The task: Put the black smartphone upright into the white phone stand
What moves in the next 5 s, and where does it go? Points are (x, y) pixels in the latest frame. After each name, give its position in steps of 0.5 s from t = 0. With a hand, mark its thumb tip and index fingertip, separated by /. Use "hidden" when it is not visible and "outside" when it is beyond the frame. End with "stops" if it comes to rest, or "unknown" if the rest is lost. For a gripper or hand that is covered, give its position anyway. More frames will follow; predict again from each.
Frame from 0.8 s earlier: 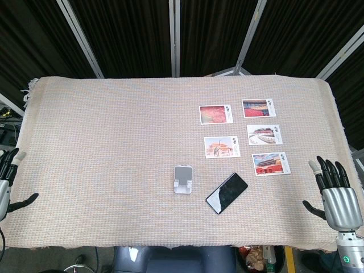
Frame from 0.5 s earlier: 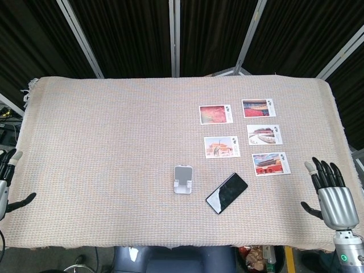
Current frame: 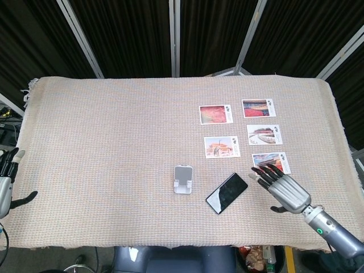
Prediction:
black smartphone: (227, 193) (227, 193) (227, 193) (229, 195) (229, 192) (226, 171) (205, 168) (187, 170) stops
left robot hand: (37, 192)/(24, 151) (36, 192)/(23, 151) (34, 192)/(21, 151) (34, 192)/(20, 151) (34, 192)/(20, 151) (34, 191)/(20, 150) (32, 190)/(18, 149) (30, 189)/(16, 149) stops
right robot hand: (271, 208)/(250, 175) (252, 207)/(224, 185) (246, 208)/(214, 190) (239, 206)/(215, 192) (235, 203)/(216, 193) (231, 181)/(210, 177) (214, 174)/(191, 176) (198, 172)/(174, 178) (195, 172)/(170, 177) (197, 172)/(173, 177) (197, 175)/(167, 183)

